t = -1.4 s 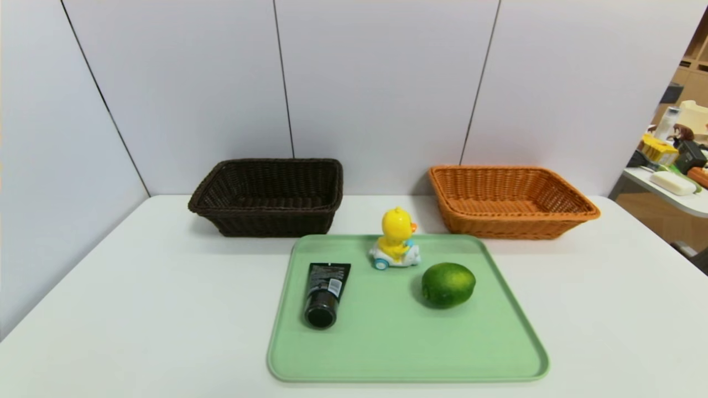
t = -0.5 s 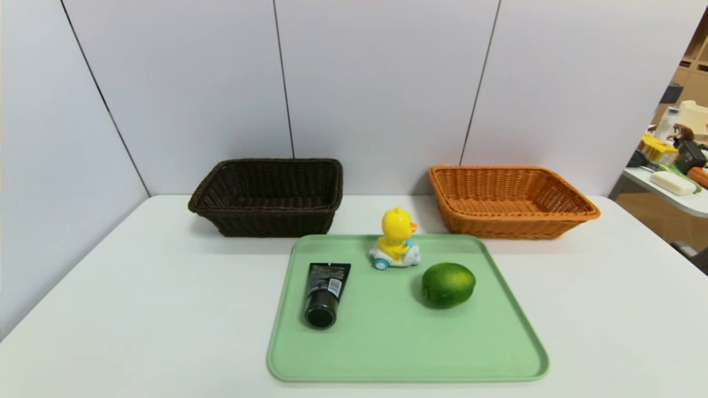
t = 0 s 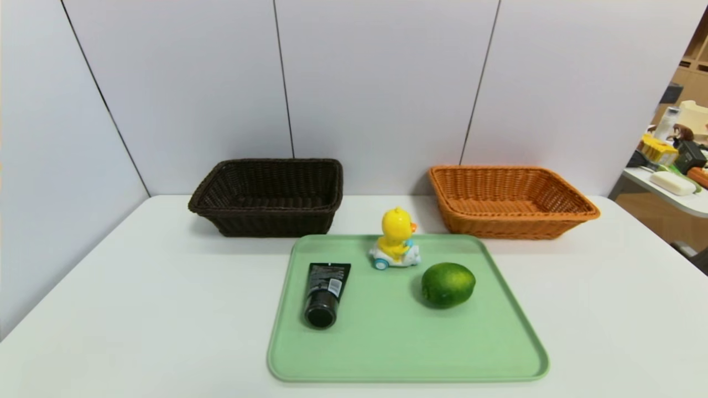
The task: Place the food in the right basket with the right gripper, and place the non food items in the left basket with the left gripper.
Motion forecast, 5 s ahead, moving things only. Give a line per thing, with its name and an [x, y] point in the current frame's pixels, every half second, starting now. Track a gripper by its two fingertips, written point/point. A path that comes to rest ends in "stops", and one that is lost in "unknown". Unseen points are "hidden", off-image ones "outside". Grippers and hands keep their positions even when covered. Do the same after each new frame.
robot's left gripper: outside outside outside/[36, 237] [55, 187]/[124, 191] [143, 203]/[200, 214] [250, 208]/[299, 227] [306, 226]/[352, 246] [343, 234]/[388, 254] [359, 231]/[403, 250] [370, 232]/[415, 252] [374, 226]/[420, 245]
robot's right gripper: outside outside outside [667, 177]/outside [624, 199]/[690, 189] [618, 201]/[683, 193] [617, 202]/[681, 195] [617, 204]/[680, 198] [617, 210]/[680, 204] [621, 214]/[684, 208] [624, 220]/[688, 213]

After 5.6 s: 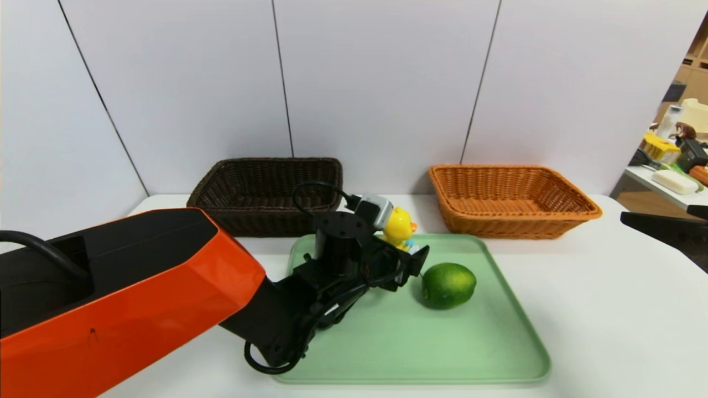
yellow toy duck on scooter: [395, 241] [395, 241] [395, 241] [394, 240] [388, 235] [396, 227] [393, 215] [391, 203] [368, 173] [325, 148] [281, 153]
robot's left gripper: [379, 227]/[425, 245] [380, 228]/[425, 246] [379, 225]/[425, 242] [376, 223]/[421, 239] [384, 221]/[409, 230] [392, 226]/[401, 229] [392, 220]/[401, 223] [389, 204]/[398, 206] [370, 165]/[380, 166] [320, 149]/[330, 149] [272, 150]/[281, 149]
robot's right gripper: [624, 221]/[688, 214] [622, 221]/[685, 214] [618, 224]/[681, 217] [617, 227]/[678, 219] [615, 230]/[676, 222] [613, 234]/[673, 226] [612, 237]/[672, 228] [610, 244]/[670, 235] [610, 249]/[670, 240] stops

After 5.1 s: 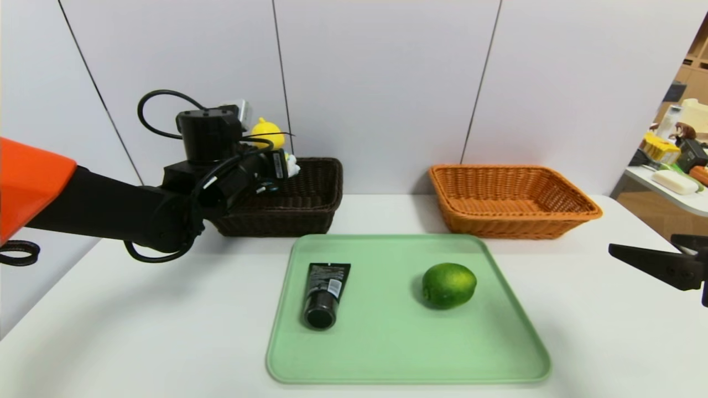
yellow toy duck on scooter: [270, 154] [256, 158] [272, 184] [284, 205] stops
robot's left gripper: [269, 152]/[277, 152] [258, 157]/[266, 156] [251, 160]/[272, 158] [242, 160]/[278, 158] [239, 156]/[286, 156] [232, 160]/[286, 164] [248, 176]/[303, 183] [250, 194]/[305, 204] [254, 213]/[309, 225] stops
robot's right gripper: [613, 252]/[673, 242] [611, 255]/[670, 245] [606, 256]/[665, 246] [606, 257]/[665, 247] [608, 257]/[666, 247] [612, 253]/[671, 243] [629, 190]/[682, 211] [562, 218]/[624, 232] [492, 205]/[552, 236] [449, 220]/[503, 273] [453, 235]/[501, 293]

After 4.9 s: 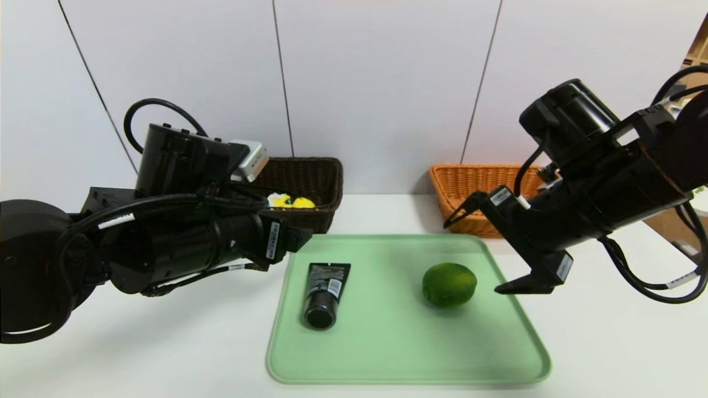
green lime: [448, 285] [448, 285] [448, 285] [448, 285] [448, 285] [450, 286] [454, 288] [460, 276] [486, 241] [530, 193] [550, 164]
robot's left gripper: [253, 216]/[308, 228] [258, 215]/[312, 227] [259, 216]/[313, 228] [259, 214]/[313, 226] [260, 213]/[314, 225] [261, 214]/[315, 226] [262, 215]/[316, 227] [264, 218]/[317, 231] [249, 225]/[305, 240] [226, 232]/[284, 250] [217, 227]/[277, 245]
robot's right gripper: [450, 229]/[499, 287] [447, 247]/[493, 302] [434, 249]/[477, 302] [428, 262]/[472, 313] [427, 270]/[471, 320] [427, 272]/[468, 317] [437, 279]/[463, 308] [440, 271]/[470, 301] [453, 227]/[485, 260] [507, 169]/[542, 194] [535, 145]/[571, 161]

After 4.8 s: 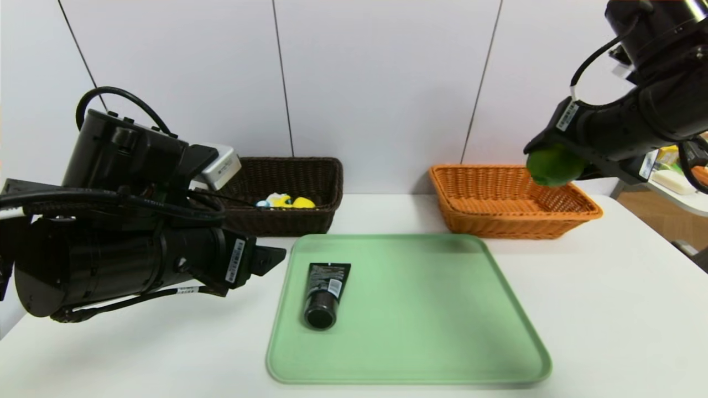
green lime: [556, 164] [540, 164] [523, 165] [514, 174] [519, 199] [517, 207] stops
robot's left gripper: [222, 230]/[281, 248] [213, 219]/[275, 236] [211, 213]/[274, 229] [207, 211]/[270, 227] [207, 211]/[270, 226] [213, 213]/[275, 229] [236, 239]/[296, 263] [273, 245]/[333, 270] [291, 254]/[349, 280] [303, 264]/[358, 287] [299, 275]/[355, 296]
robot's right gripper: [532, 154]/[569, 174] [530, 135]/[564, 147] [507, 154]/[538, 164] [501, 165]/[533, 175] [497, 165]/[540, 178] [511, 161]/[564, 177] [565, 160]/[637, 179] [608, 176]/[690, 200] [638, 191]/outside [646, 201]/outside [643, 199]/outside

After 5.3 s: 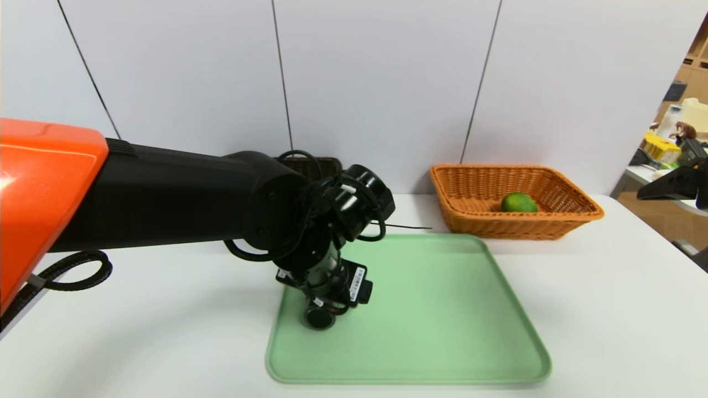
black cosmetic tube: [325, 294] [325, 294] [325, 294] [325, 294] [325, 294] [330, 292] [332, 269] [333, 240] [334, 212] [299, 169] [285, 158]
robot's left gripper: [304, 274]/[359, 293] [305, 280]/[359, 297] [306, 282]/[360, 298] [307, 282]/[360, 296] [307, 283]/[359, 297] [319, 286]/[347, 293] [321, 286]/[344, 292] [336, 273]/[361, 280] [332, 218]/[359, 219] [286, 170]/[309, 167] [273, 155]/[294, 152]
robot's right gripper: [643, 198]/outside [643, 198]/outside [642, 200]/outside [640, 205]/outside [641, 207]/outside [642, 209]/outside [642, 209]/outside [641, 213]/outside [643, 222]/outside stops

